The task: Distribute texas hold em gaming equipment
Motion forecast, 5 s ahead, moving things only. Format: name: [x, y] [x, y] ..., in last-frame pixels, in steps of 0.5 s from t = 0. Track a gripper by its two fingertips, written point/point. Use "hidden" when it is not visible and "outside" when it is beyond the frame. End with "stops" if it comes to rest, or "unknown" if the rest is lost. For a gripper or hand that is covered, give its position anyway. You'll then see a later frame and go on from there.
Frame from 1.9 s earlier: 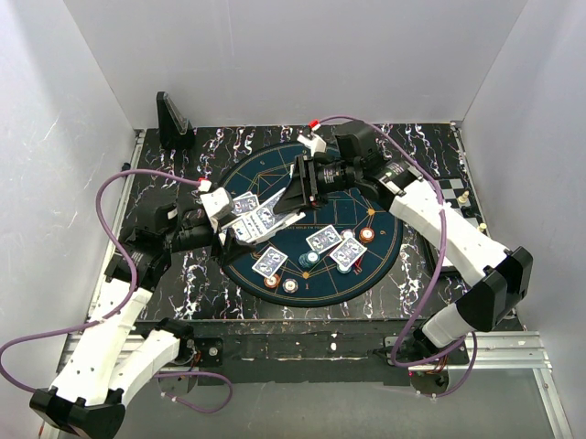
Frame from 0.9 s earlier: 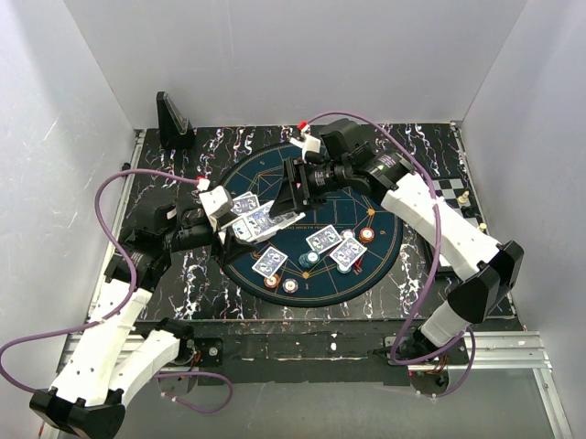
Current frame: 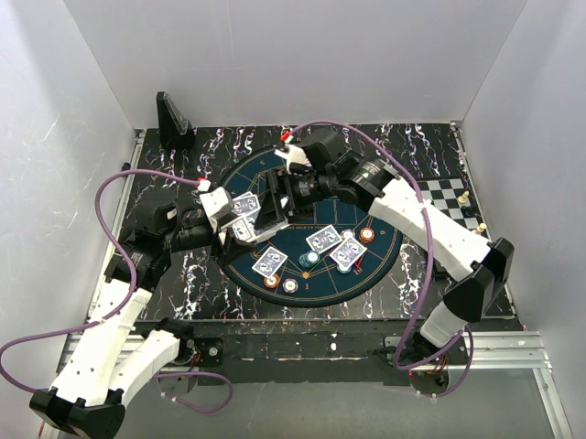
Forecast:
blue-backed playing card: [261, 221] [262, 220] [263, 218] [264, 215] [267, 213] [271, 211] [272, 209] [271, 210] [266, 214] [263, 216] [261, 217]
robot's right gripper: [256, 225]/[277, 224] [265, 211]/[280, 214] [260, 219]/[270, 222] [266, 218]/[270, 219] [272, 214]/[278, 215] [277, 208]/[285, 209] [275, 209]/[286, 209] [283, 206]/[291, 205] [273, 210]/[284, 208] [267, 213]/[282, 214] [268, 211]/[284, 211]

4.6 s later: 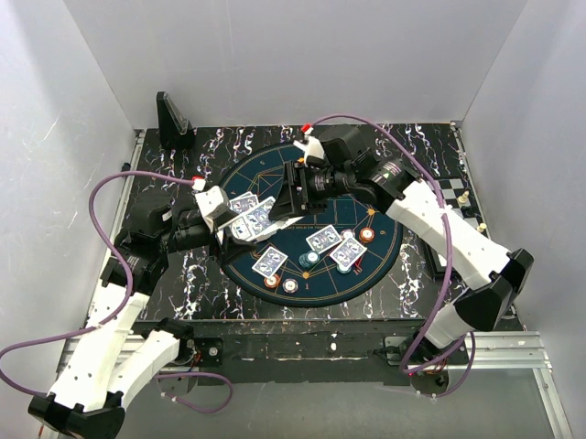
blue-backed playing card: [263, 216] [261, 217] [261, 219] [261, 221] [263, 222] [263, 221] [262, 220] [262, 220] [266, 218] [272, 215] [278, 209]
robot's right gripper: [269, 215]/[286, 215] [266, 214]/[281, 214] [263, 221]/[277, 221] [257, 218]/[272, 220] [257, 221]/[269, 223] [265, 217]/[275, 218] [262, 215]/[277, 218] [258, 221]/[272, 224] [269, 216]/[280, 219] [276, 213]/[285, 215] [283, 206]/[290, 207]

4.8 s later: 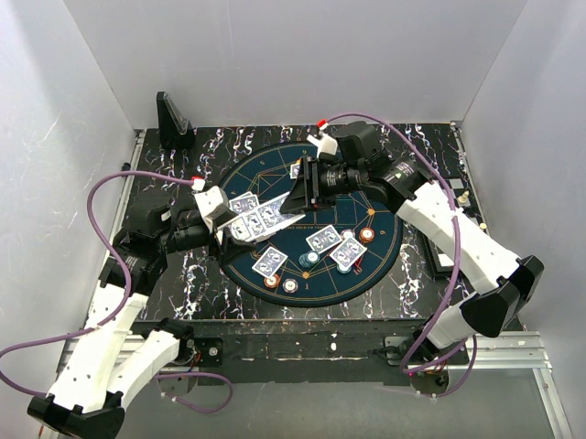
robot's right gripper: [281, 209]/[289, 210] [286, 201]/[293, 201] [290, 199]/[291, 199] [288, 184]/[288, 184] [316, 144]/[316, 144] [318, 173]/[318, 173] [306, 191]/[306, 191] [297, 205]/[297, 205] [291, 215]/[291, 215] [280, 225]/[291, 219] [272, 225]/[293, 218]

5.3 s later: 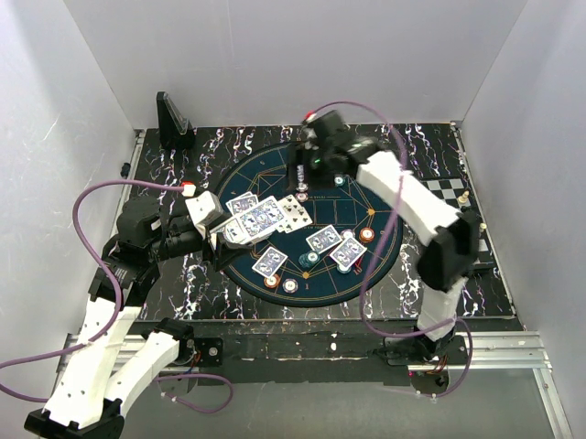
blue-backed playing card: [262, 216] [262, 216] [260, 216] [260, 214] [265, 207] [274, 201] [282, 193] [290, 181] [297, 187] [301, 217] [293, 220]
robot's right gripper: [284, 189]/[308, 190] [291, 188]/[307, 198] [263, 212]/[279, 217] [261, 215]/[280, 220] [270, 207]/[283, 211] [278, 199]/[286, 202] [287, 193]/[288, 194] [296, 179]/[296, 179] [317, 162]/[317, 162] [307, 212]/[307, 212] [295, 214]/[295, 214]

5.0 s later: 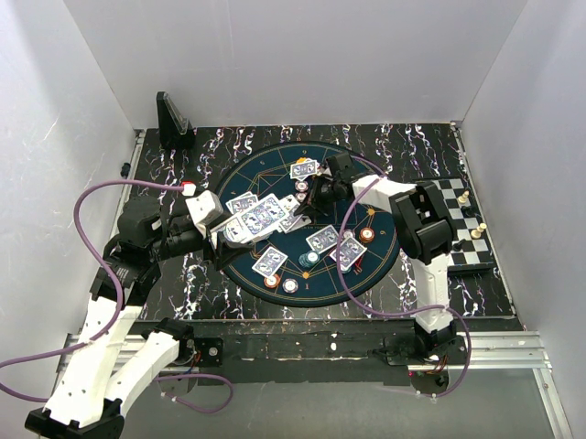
blue-backed playing card: [265, 214] [264, 214] [264, 214] [264, 214] [265, 215] [266, 216] [273, 210] [280, 204] [289, 196] [296, 191] [303, 194]
robot's right gripper: [295, 214]/[295, 214] [293, 219]/[297, 221] [294, 213]/[311, 220] [291, 153]/[309, 163] [265, 195]/[283, 201] [261, 210]/[279, 217] [265, 212]/[273, 215] [283, 200]/[284, 201] [295, 186]/[295, 186] [296, 186]/[296, 186] [307, 194]/[307, 194]

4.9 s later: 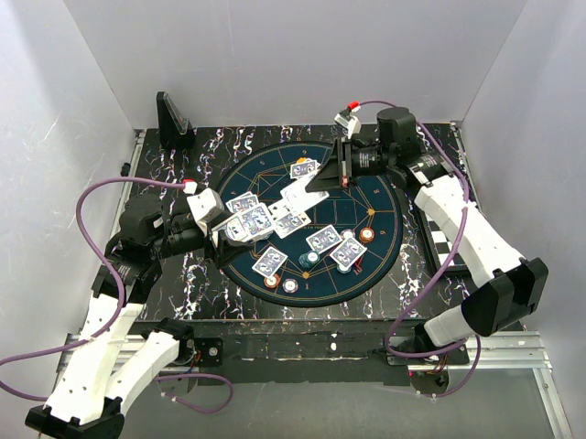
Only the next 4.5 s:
deck of blue-backed cards: [246, 224] [246, 224] [246, 224] [242, 229] [240, 233] [240, 239] [239, 245] [238, 251] [231, 258] [227, 256]
blue-backed playing card: [304, 192] [298, 208] [294, 211] [291, 213] stops
robot's left gripper: [244, 222]/[254, 244] [244, 222]/[254, 244] [243, 222]/[253, 243] [238, 230]/[249, 248] [233, 233]/[243, 252] [236, 231]/[245, 251] [237, 231]/[245, 250] [238, 243]/[244, 264] [229, 253]/[233, 272] [228, 248]/[228, 268]
robot's right gripper: [305, 189]/[305, 189] [299, 203]/[299, 203] [296, 205]/[297, 206] [292, 205]/[311, 213] [276, 185]/[301, 188] [267, 228]/[294, 221] [257, 231]/[283, 221] [258, 238]/[285, 226] [294, 220]/[323, 215] [300, 224]/[328, 220]

